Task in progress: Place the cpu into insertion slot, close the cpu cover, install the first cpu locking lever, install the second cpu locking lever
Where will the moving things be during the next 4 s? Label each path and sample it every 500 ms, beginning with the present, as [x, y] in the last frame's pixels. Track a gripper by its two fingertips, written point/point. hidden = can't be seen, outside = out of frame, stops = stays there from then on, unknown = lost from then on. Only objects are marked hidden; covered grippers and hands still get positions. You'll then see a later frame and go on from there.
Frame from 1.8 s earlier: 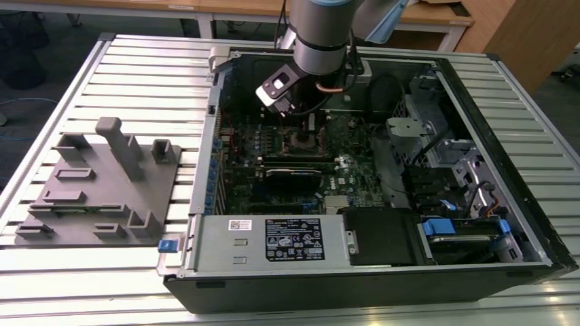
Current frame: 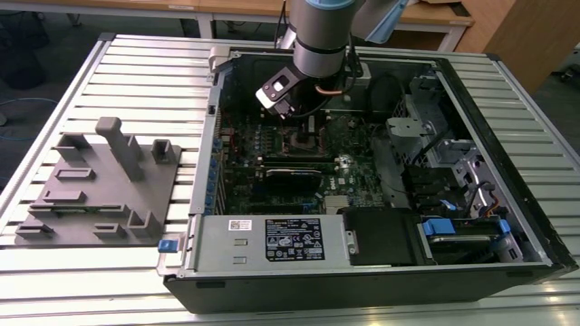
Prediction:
gripper: [303, 146]/[303, 146] [303, 146]/[303, 146] [303, 145]/[303, 144] [304, 140]/[304, 140] [304, 138]/[304, 138] stops

